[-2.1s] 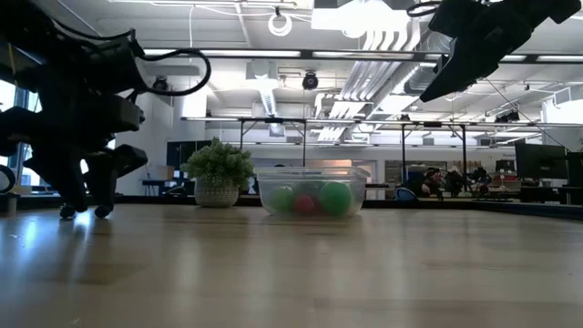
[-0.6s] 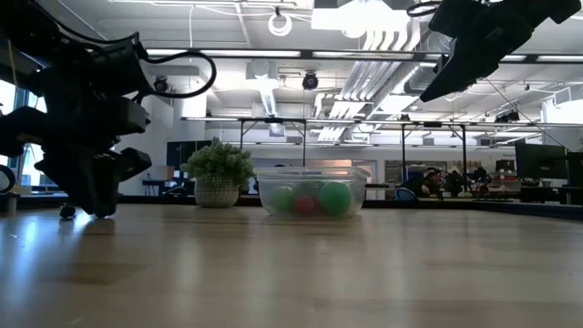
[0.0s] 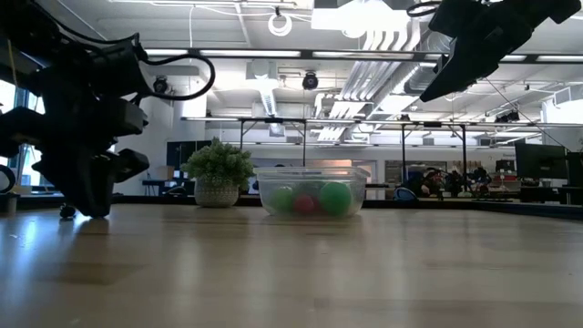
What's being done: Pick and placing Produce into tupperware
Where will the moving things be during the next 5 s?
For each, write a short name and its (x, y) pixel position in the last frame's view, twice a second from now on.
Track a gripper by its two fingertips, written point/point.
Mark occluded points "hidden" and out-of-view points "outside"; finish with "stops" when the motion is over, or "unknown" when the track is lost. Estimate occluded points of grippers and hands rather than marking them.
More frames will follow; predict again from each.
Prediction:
small dark round berry: (99, 211) (104, 207) (130, 187) (204, 147) (277, 106) (303, 132) (298, 190) (290, 204) (285, 208) stops
robot's left gripper: (103, 207)/(91, 206) (101, 208)/(93, 207) (127, 190)/(120, 188) (240, 48)/(237, 45) (296, 12)/(296, 11) (310, 141)/(308, 141) (302, 167)/(300, 166) (303, 167)/(297, 166) (274, 122)/(268, 117) (209, 71)/(205, 68) (115, 127)/(107, 124)

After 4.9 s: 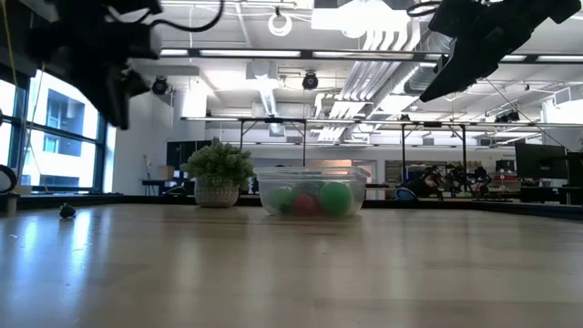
robot's left gripper: (131, 116)/(124, 113) (66, 179)/(51, 178) (72, 194)/(57, 193) (70, 200)/(56, 200) (70, 210)/(55, 211) (70, 212)/(55, 213) (70, 213)/(55, 213) (71, 213)/(57, 213) (69, 212)/(62, 212) (124, 173)/(119, 173) (151, 99)/(147, 98)

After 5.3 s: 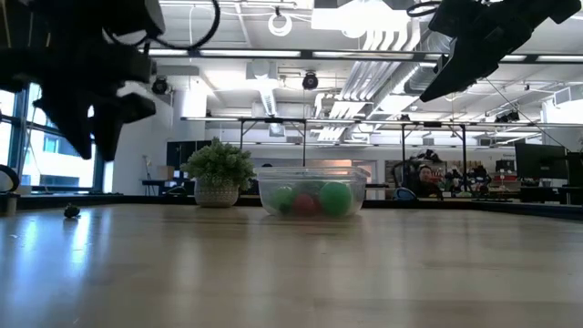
small dark bumpy berry: (72, 211) (72, 211) (72, 211) (72, 211) (72, 211) (72, 211) (119, 184) (238, 53) (305, 82) (319, 166) (318, 191)
robot's left gripper: (109, 147)/(93, 144) (82, 197)/(48, 195) (80, 209)/(53, 210) (77, 209)/(58, 210) (77, 209)/(64, 209) (76, 208)/(67, 208) (105, 195)/(99, 195) (246, 55)/(244, 55) (309, 48)/(308, 47) (324, 157)/(323, 157) (324, 168)/(323, 169)

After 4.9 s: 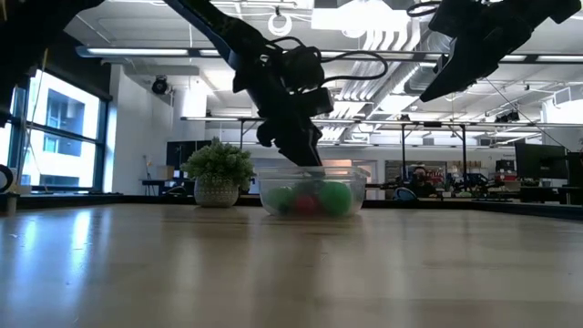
small dark bumpy berry: (318, 190) (317, 199) stops
robot's left gripper: (324, 169)/(323, 169) (325, 168)/(322, 168) (318, 95)/(314, 91) outside outside outside outside (151, 31)/(151, 31) (157, 77)/(157, 77) stops
robot's right gripper: (426, 97)/(423, 100) (426, 97)/(423, 100) (426, 97)/(423, 100) (426, 97)/(423, 100) (426, 97)/(423, 100) (426, 97)/(423, 100) (426, 97)/(423, 100) (426, 97)/(423, 100) (426, 97)/(423, 100) (426, 97)/(423, 100) (376, 12)/(377, 21)

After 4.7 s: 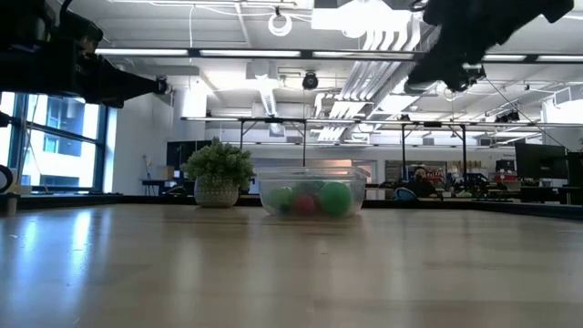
robot's right gripper: (417, 87)/(415, 91) outside outside outside outside (442, 66)/(442, 66) (446, 113)/(446, 113) stops

